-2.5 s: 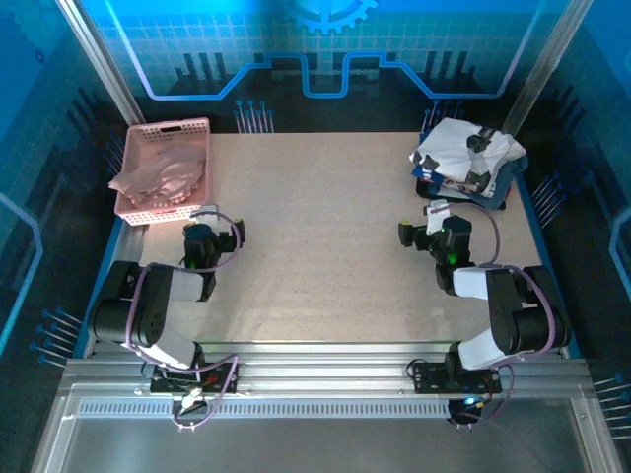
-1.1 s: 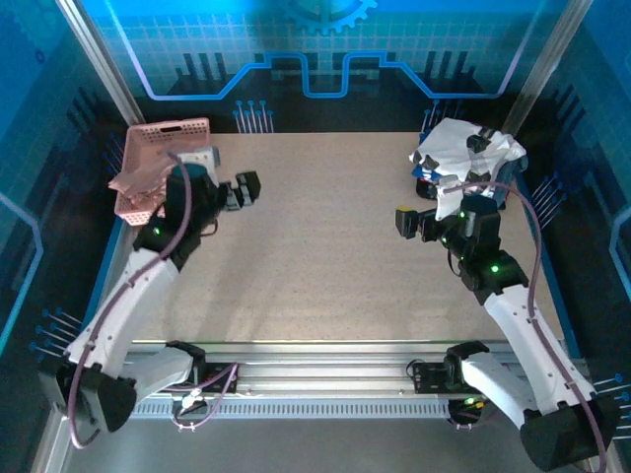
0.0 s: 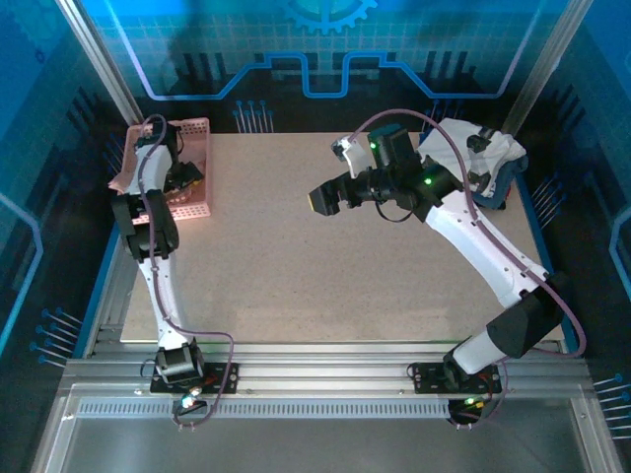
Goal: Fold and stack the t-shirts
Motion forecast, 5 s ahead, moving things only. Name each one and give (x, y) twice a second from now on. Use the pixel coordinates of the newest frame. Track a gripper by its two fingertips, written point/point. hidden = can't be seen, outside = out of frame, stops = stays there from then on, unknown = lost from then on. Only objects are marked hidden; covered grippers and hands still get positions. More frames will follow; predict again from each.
pink t-shirt: (161, 176) (162, 175) (196, 101) (297, 105) (317, 201) (314, 195) (314, 195) (314, 195) (314, 195) (314, 194) (311, 188)
robot's left gripper: (166, 201)/(192, 185) (183, 189)/(183, 188) (184, 79)/(185, 79) (276, 48)/(277, 48) (270, 198)/(292, 178) (244, 207)/(266, 186) (238, 209)/(256, 194) (235, 194)/(248, 183) (241, 196)/(245, 193) (243, 199)/(244, 199) (229, 153)/(229, 152)
robot's right gripper: (311, 198)/(338, 184) (320, 196)/(348, 181) (328, 202)/(357, 191) (363, 185)/(394, 182) (367, 211)/(398, 213) (353, 221)/(382, 223) (343, 230)/(369, 234) (334, 249)/(361, 250) (333, 252)/(360, 253) (338, 248)/(355, 251) (358, 203)/(359, 203)

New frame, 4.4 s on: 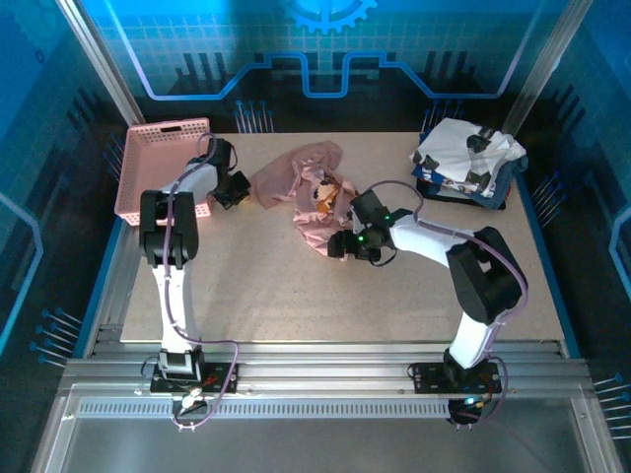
pink t-shirt: (314, 195) (310, 187) (318, 190) (323, 193) (327, 196) stops
robot's left gripper: (244, 198)/(244, 198) (233, 162)/(233, 162) (236, 179)/(246, 171) (239, 198)/(255, 187) (240, 201)/(255, 190) (250, 197)/(250, 197) (252, 204)/(252, 204) (254, 202)/(254, 202) (261, 216)/(261, 216) stops
robot's right gripper: (333, 253)/(356, 255) (355, 214)/(356, 214) (374, 207)/(375, 207) (389, 215)/(393, 216) (384, 210)/(402, 214) (390, 251)/(408, 259) (384, 253)/(397, 258) (375, 237)/(382, 240) (379, 214)/(391, 219) (395, 265)/(405, 268) (389, 242)/(400, 246)

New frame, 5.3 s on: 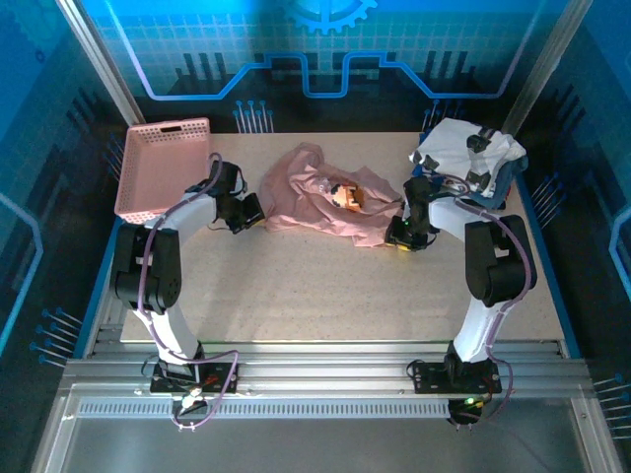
pink t-shirt: (330, 199) (331, 199) (332, 200) (332, 203) (329, 217) (330, 220) (332, 223) (343, 209) (353, 195) (369, 195) (393, 215)
robot's left gripper: (262, 219)/(262, 219) (261, 221)/(262, 221) (254, 218)/(254, 218) (238, 188)/(238, 187) (239, 194)/(239, 194) (252, 208)/(252, 208) (254, 212)/(254, 212) (249, 215)/(249, 215) (233, 186)/(233, 186) (197, 120)/(197, 120) (150, 106)/(150, 106)
robot's right gripper: (389, 243)/(399, 246) (392, 244)/(401, 247) (402, 238)/(403, 238) (420, 222)/(421, 223) (408, 249)/(410, 249) (409, 234)/(424, 239) (410, 267)/(423, 274) (413, 267)/(417, 268) (427, 201)/(428, 202) (486, 140)/(486, 141) (479, 154)/(480, 155)

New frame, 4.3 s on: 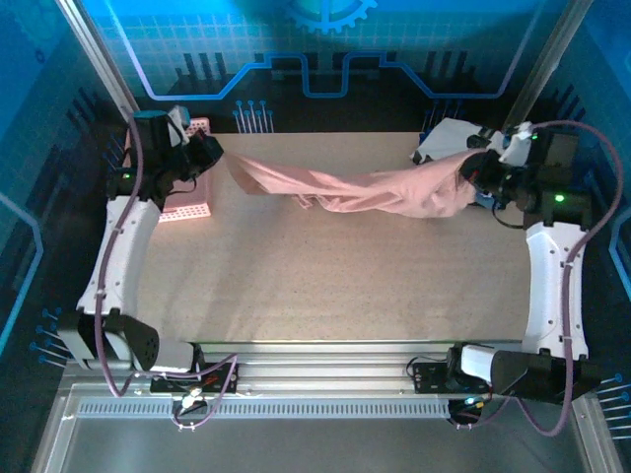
pink t-shirt: (359, 187) (383, 207) (407, 227) (432, 247) (429, 251) (428, 252) (428, 252) (416, 250) (368, 219) (338, 218) (347, 229)
robot's left gripper: (220, 147)/(220, 147) (152, 94)/(152, 94) (238, 219)/(247, 215) (326, 242)/(345, 237) (373, 234)/(389, 231) (382, 247)/(396, 246) (385, 244)/(396, 243) (382, 244)/(382, 244) (276, 156)/(276, 156) (194, 156)/(194, 156) (211, 144)/(211, 144)
robot's right gripper: (461, 165)/(461, 166) (488, 136)/(488, 137) (464, 185)/(465, 186) (470, 214)/(471, 215) (470, 233)/(470, 234) (467, 240)/(467, 241) (466, 243)/(467, 244) (466, 243)/(467, 243) (466, 208)/(467, 209) (482, 166)/(483, 167) (468, 143)/(469, 143)

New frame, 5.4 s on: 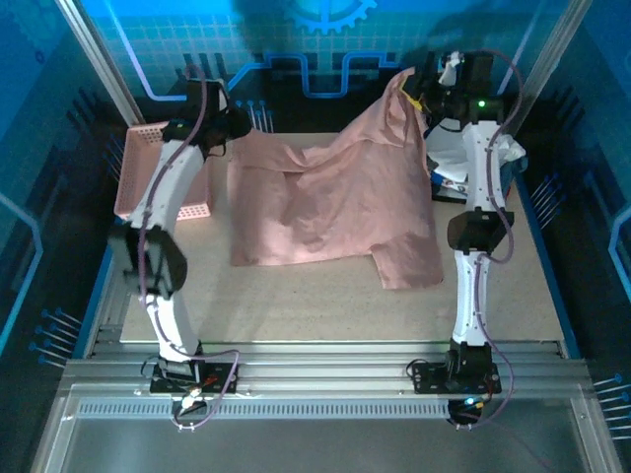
pink t-shirt: (341, 197) (335, 199) (335, 199) (335, 199) (335, 199) (335, 200) (336, 208) (337, 218) (338, 224) (338, 220) (335, 235)
robot's left gripper: (230, 123)/(243, 119) (216, 166)/(250, 155) (219, 263)/(247, 249) (222, 266)/(240, 252) (228, 258)/(237, 249) (229, 255)/(229, 255) (227, 244)/(227, 244) (209, 248)/(209, 248) (202, 266)/(202, 266) (202, 252)/(203, 252) (200, 283)/(200, 282)
robot's right gripper: (400, 87)/(408, 96) (417, 168)/(446, 184) (429, 239)/(450, 256) (435, 245)/(449, 256) (435, 245)/(448, 255) (435, 248)/(446, 257) (440, 245)/(440, 246) (451, 242)/(452, 242) (455, 256)/(456, 256) (454, 245)/(455, 246) (452, 284)/(453, 285)

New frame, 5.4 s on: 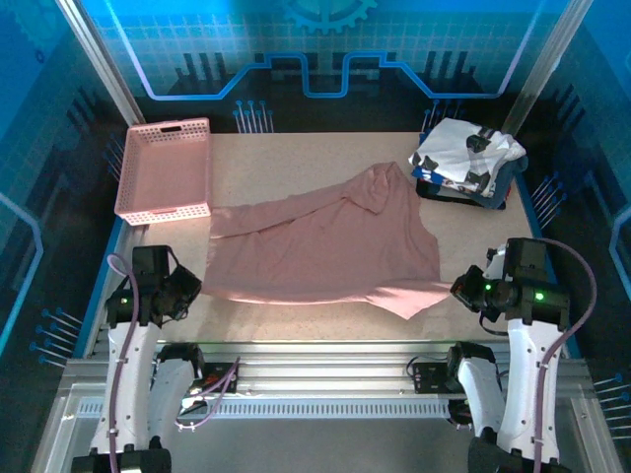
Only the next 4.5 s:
pink t-shirt: (332, 246) (329, 239) (326, 235) (325, 235) (324, 235) (324, 235) (326, 235) (329, 236) stops
robot's left gripper: (194, 288)/(194, 288) (196, 280)/(197, 280) (191, 274)/(191, 274) (193, 272)/(194, 271) (193, 269)/(203, 257) (201, 253)/(220, 232) (228, 287)/(235, 279) (224, 289)/(230, 283) (222, 286)/(229, 280) (210, 255)/(230, 238)
robot's right gripper: (454, 289)/(454, 289) (436, 243)/(437, 243) (430, 219)/(431, 219) (422, 208)/(423, 208) (411, 199)/(415, 200) (413, 220)/(435, 227) (415, 261)/(429, 268) (429, 256)/(430, 256) (440, 270)/(442, 270) (419, 233)/(436, 240)

